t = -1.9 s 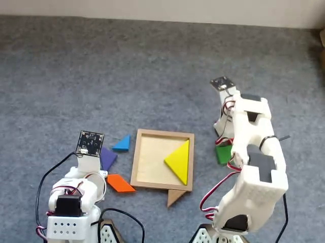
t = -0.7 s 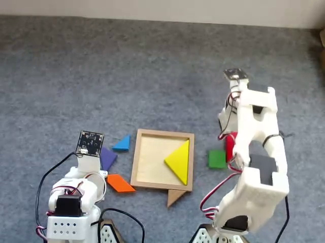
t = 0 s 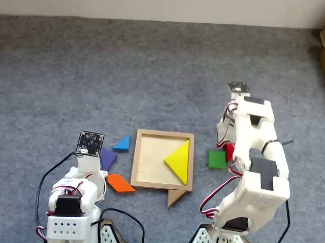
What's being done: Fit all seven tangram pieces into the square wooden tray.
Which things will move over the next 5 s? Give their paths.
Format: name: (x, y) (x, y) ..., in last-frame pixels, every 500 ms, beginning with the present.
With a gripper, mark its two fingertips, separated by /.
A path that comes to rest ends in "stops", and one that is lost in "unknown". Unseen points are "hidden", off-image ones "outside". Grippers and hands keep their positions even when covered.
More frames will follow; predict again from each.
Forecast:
red triangle: (235, 145) (235, 145) (235, 145) (235, 145) (235, 145) (234, 142) (234, 139) (234, 139) (233, 139) stops
right gripper: (225, 147)/(244, 146) (225, 147)/(244, 146) (225, 147)/(243, 145) (224, 147)/(241, 145) (224, 146)/(239, 144) (214, 146)/(229, 141) (203, 145)/(220, 139) (210, 145)/(229, 141) (218, 143)/(238, 141) (220, 140)/(237, 138) (220, 135)/(235, 133)

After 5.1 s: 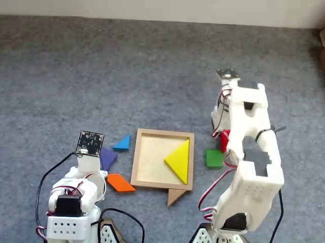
red triangle: (231, 139) (229, 138) (228, 137) (227, 136) (219, 125) (213, 118) stops
right gripper: (220, 134)/(234, 132) (205, 142)/(222, 137) (212, 146)/(231, 142) (213, 146)/(230, 142) (218, 139)/(232, 134) (225, 135)/(237, 131) (227, 132)/(240, 127) (217, 131)/(233, 124) (206, 131)/(223, 121) (201, 126)/(219, 115) (197, 121)/(215, 109)

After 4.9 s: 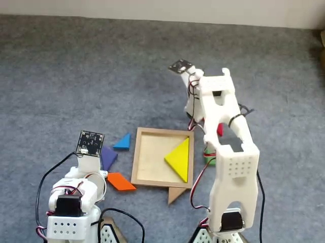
red triangle: (212, 116) (212, 116) (213, 117) (214, 127) (216, 140) (216, 142) (216, 142) (218, 141) (225, 137) (223, 133) (221, 132)
green square: (214, 157) (214, 157) (214, 157) (215, 162) (215, 169) stops
right gripper: (197, 121)/(215, 109) (197, 121)/(215, 110) (198, 123)/(215, 112) (202, 129)/(217, 119) (206, 137)/(220, 129) (206, 148)/(222, 140) (206, 152)/(223, 144) (207, 149)/(221, 142) (208, 146)/(222, 138) (204, 147)/(222, 136) (209, 147)/(227, 136)

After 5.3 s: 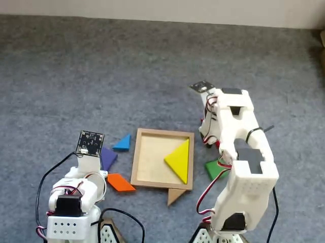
red triangle: (220, 132) (220, 132) (221, 132) (217, 135) (198, 145) (171, 160) (164, 163) (157, 167) stops
right gripper: (209, 146)/(227, 135) (211, 137)/(227, 128) (211, 138)/(225, 129) (209, 140)/(222, 132) (192, 152)/(204, 141) (167, 167)/(175, 154) (163, 172)/(169, 157) (159, 176)/(162, 159) (167, 176)/(172, 158) (185, 174)/(196, 159) (206, 170)/(223, 162)

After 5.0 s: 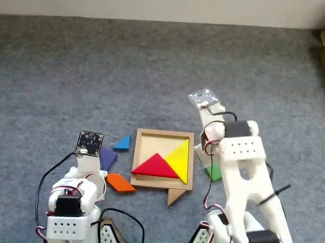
red triangle: (156, 168) (156, 168) (156, 168) (156, 168) (156, 168) (156, 168) (162, 172) (166, 176) stops
green square: (215, 171) (215, 171) (212, 170) (177, 143) (166, 147) (164, 146) hidden (164, 149) stops
right gripper: (206, 170)/(223, 162) (205, 177)/(223, 168) (204, 173)/(219, 166) (169, 147)/(183, 139) (159, 151)/(173, 143) (152, 148)/(170, 138) (153, 165)/(168, 153) (151, 161)/(166, 150) (155, 156)/(168, 146) (172, 161)/(185, 153) (195, 168)/(207, 162)

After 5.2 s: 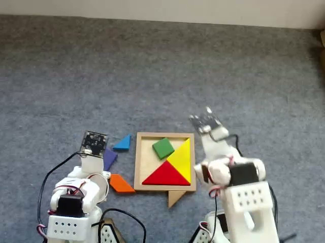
small blue triangle: (123, 144) (123, 144) (123, 144) (123, 144) (123, 144) (122, 142) (121, 138) (120, 135) hidden hidden hidden
left gripper: (99, 167)/(92, 166) (105, 161)/(100, 158) (100, 152)/(95, 147) (106, 152)/(98, 145) (119, 153)/(108, 143) (125, 150)/(115, 139) (126, 144)/(117, 135) (131, 141)/(123, 132) (146, 143)/(141, 134) (161, 145)/(158, 135) (174, 147)/(172, 137)
right gripper: (204, 171)/(216, 166) (206, 171)/(215, 170) (206, 166)/(214, 165) (206, 164)/(214, 163) (206, 164)/(214, 163) (206, 164)/(214, 163) (206, 164)/(214, 163) (208, 163)/(215, 162) (215, 159)/(223, 159) (222, 156)/(230, 156) (228, 153)/(236, 154)

